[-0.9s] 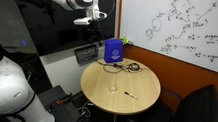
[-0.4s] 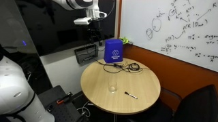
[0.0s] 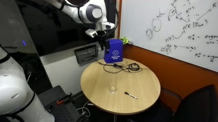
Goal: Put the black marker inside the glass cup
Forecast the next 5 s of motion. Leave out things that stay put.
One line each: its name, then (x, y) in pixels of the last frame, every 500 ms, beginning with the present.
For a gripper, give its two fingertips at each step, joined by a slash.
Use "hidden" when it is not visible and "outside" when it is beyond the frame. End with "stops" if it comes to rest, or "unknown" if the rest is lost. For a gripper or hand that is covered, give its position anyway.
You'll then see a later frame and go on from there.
black marker: (131, 95) (131, 95) (131, 95) (131, 95) (131, 95) (131, 95) (131, 95) (131, 93) (130, 89) (127, 85) (124, 80)
gripper: (108, 53)/(103, 50) (121, 73)/(120, 68) (125, 80)/(125, 74) (124, 83)/(126, 77) (128, 92)/(131, 85) (131, 97)/(134, 91) (135, 98)/(136, 94) (135, 96)/(135, 95) (137, 89)/(137, 89) (133, 81)/(134, 81) (129, 77)/(130, 77)

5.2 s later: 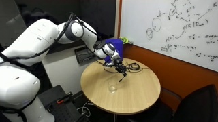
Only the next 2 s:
black marker: (123, 78) (119, 79) (116, 81) (115, 84) (110, 85)
gripper: (126, 76)/(126, 76) (122, 76)/(122, 76) (117, 77)/(118, 77) (118, 80)/(120, 80) (115, 76)/(118, 75)

